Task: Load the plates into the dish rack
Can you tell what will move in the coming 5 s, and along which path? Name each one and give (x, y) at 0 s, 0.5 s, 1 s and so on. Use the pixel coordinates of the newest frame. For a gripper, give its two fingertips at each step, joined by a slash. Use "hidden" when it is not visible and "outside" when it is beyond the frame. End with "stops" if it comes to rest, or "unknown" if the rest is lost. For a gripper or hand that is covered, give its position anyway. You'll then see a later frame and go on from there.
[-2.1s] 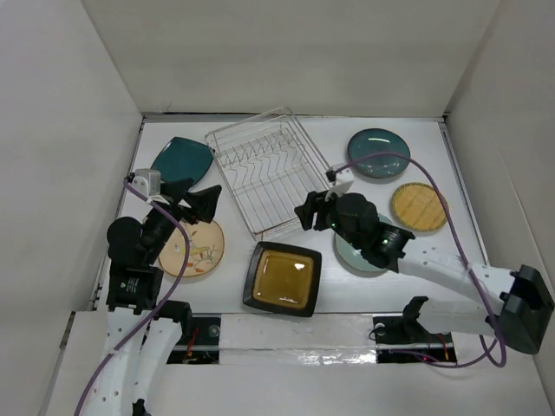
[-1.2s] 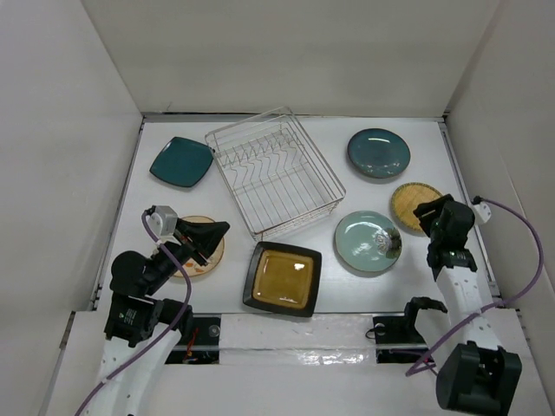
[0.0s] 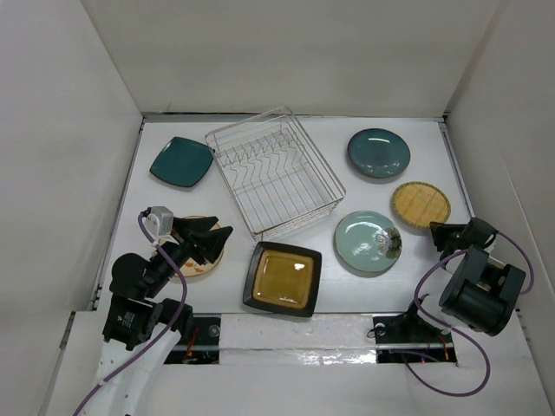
round woven bamboo plate: (421, 205) (435, 184) (394, 139) (324, 118) (302, 129) (301, 143) (304, 144) (304, 143) (304, 133) (297, 129) (295, 135)
robot's right gripper: (434, 223)/(434, 225) (444, 216)/(444, 217) (429, 146)/(430, 146) (332, 106)/(334, 106) (312, 122)/(314, 122) (300, 130)/(317, 126) (323, 160)/(341, 158) (312, 133)/(327, 133) (315, 120)/(317, 120) (301, 122)/(303, 121) (300, 127)/(317, 123)

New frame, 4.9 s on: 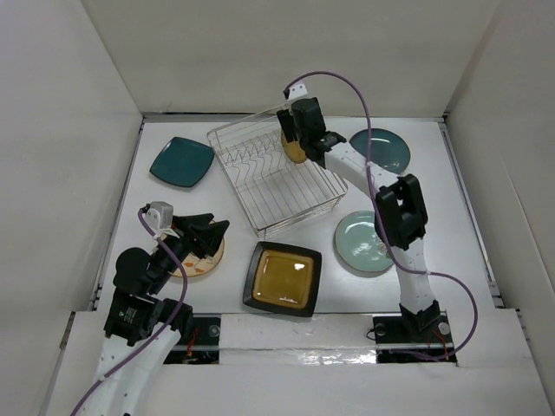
square amber plate with black rim: (283, 279) (283, 279) (283, 279) (273, 281) (271, 265) (279, 212) (283, 140) (287, 109) (288, 113) (290, 127) (290, 133)
robot's left gripper: (213, 214)/(227, 220) (219, 217)/(221, 218) (216, 216)/(225, 220) (215, 216)/(225, 220) (215, 215)/(225, 220) (204, 213)/(214, 217) stops
robot's right gripper: (292, 126)/(312, 118) (313, 201)/(314, 201) (309, 270)/(324, 271) (298, 270)/(300, 271) (296, 270)/(296, 270) (306, 201)/(307, 201) (306, 113)/(306, 113) (303, 90)/(303, 90) (299, 98)/(299, 98) (301, 126)/(303, 126) (307, 134)/(325, 135)

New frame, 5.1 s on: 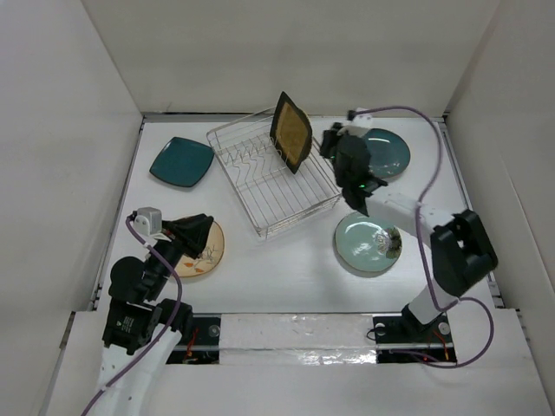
round dark teal plate: (379, 153) (379, 153) (377, 152) (377, 144) (376, 122) (311, 92) (276, 114) (278, 124) (277, 137) stops
robot's right gripper: (327, 130)/(331, 131) (388, 157)/(398, 169) (385, 160)/(390, 174) (386, 166)/(386, 166) (401, 143)/(402, 143) (320, 85)/(321, 85) (298, 113)/(299, 113) (296, 121)/(297, 121) (285, 131)/(296, 128) (349, 144)/(349, 144) (396, 218)/(412, 233)

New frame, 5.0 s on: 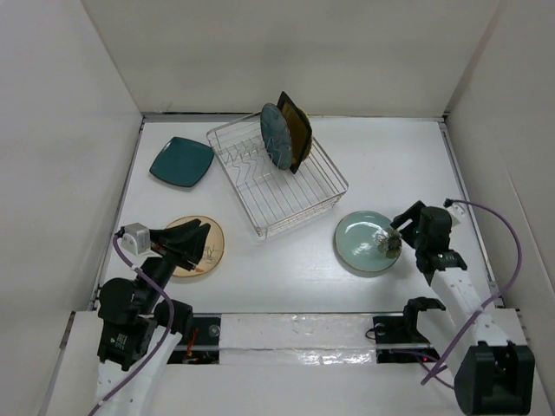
light green flower plate: (368, 241) (364, 237) (367, 226) (376, 194) (339, 135) (270, 107) hidden (271, 138) stops
robot's right gripper: (396, 218)/(412, 233) (387, 234)/(398, 247) (390, 232)/(390, 232) (413, 213)/(413, 213) (363, 131)/(363, 131) (289, 94)/(289, 94) (279, 108)/(279, 108) (274, 130)/(274, 130) (263, 138)/(287, 133) (221, 253)/(234, 250) (210, 258)/(226, 261)

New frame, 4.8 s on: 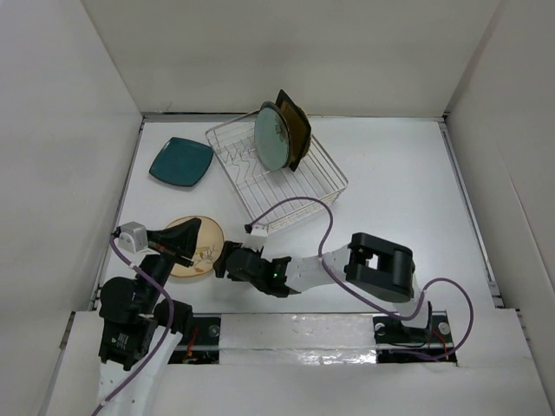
beige bird-pattern plate: (191, 246) (183, 244) (211, 206) (252, 134) (258, 128) (258, 140) stops
robot's left gripper: (197, 218)/(199, 218) (197, 218)/(200, 219) (195, 217)/(198, 218) (188, 216)/(198, 218) (189, 215)/(199, 217) (191, 212)/(201, 213) (196, 194)/(211, 191) (171, 185)/(183, 171) (187, 198)/(189, 180) (191, 188)/(189, 177) (189, 182)/(188, 181)
robot's right gripper: (215, 263)/(235, 264) (209, 257)/(209, 258) (228, 256)/(228, 256) (277, 139)/(277, 139) (279, 128)/(279, 128) (270, 139)/(270, 139) (256, 149)/(276, 144) (289, 157)/(289, 157) (288, 152)/(295, 151) (291, 150)/(297, 149) (292, 149)/(299, 148)

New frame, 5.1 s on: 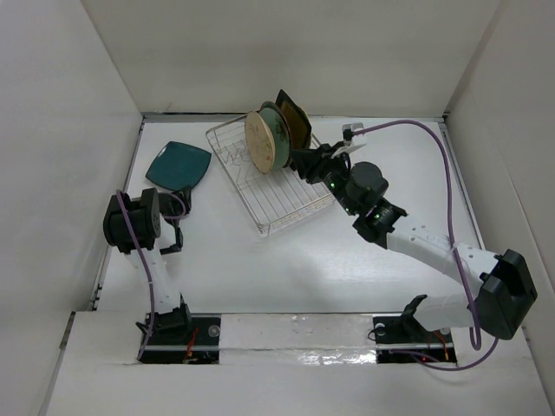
square dark teal plate: (179, 166) (174, 191) (157, 160) (187, 154) (212, 157) (224, 155) (258, 113) (252, 134) (246, 149) stops
robot's left gripper: (187, 187)/(186, 185) (181, 211)/(180, 209) (167, 194)/(167, 192) (186, 190)/(186, 188) (205, 194)/(205, 193) (202, 201)/(211, 196) (195, 203)/(220, 205) (198, 207)/(224, 211) stops
robot's right gripper: (292, 150)/(298, 148) (280, 158)/(291, 155) (249, 171)/(266, 164) (230, 164)/(247, 152) (230, 168)/(236, 161) (237, 168)/(238, 167) (268, 123)/(271, 122) (263, 140)/(267, 139) (256, 154)/(260, 152) (244, 149)/(258, 144) (246, 131)/(262, 126)

